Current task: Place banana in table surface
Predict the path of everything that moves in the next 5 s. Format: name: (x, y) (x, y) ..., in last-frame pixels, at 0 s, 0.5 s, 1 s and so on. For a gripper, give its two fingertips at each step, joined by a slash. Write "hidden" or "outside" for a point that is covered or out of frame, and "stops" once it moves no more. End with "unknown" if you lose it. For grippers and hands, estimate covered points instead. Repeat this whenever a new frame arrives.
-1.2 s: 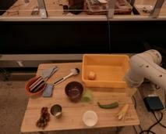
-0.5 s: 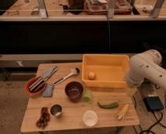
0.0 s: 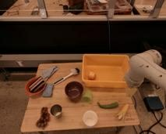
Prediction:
peeled yellow banana: (123, 112) (123, 112) (123, 112) (123, 112) (123, 112) (123, 112) (123, 112) (123, 112) (122, 112) (121, 111) (119, 109)
robot's right gripper: (128, 95)/(124, 79) (128, 95)/(124, 79) (130, 97)/(124, 82) (136, 107)/(126, 91) (136, 108)/(126, 92) (133, 115)/(124, 99) (132, 115)/(123, 100) (131, 113)/(122, 99) (130, 112)/(121, 98) (127, 111)/(121, 101) (124, 106)/(123, 105)

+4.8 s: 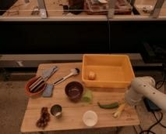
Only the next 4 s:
peeled yellow banana: (120, 111) (119, 107) (124, 94) (127, 89) (123, 97) (121, 102) (122, 105) (123, 108) (123, 109)
robot's right gripper: (124, 108)/(122, 104) (125, 102)/(124, 101) (130, 91)/(130, 90) (133, 86)/(133, 85) (129, 93)/(129, 91) (127, 98)/(127, 97) (128, 101)/(128, 100) (130, 105)/(128, 100) (133, 112)/(125, 97)

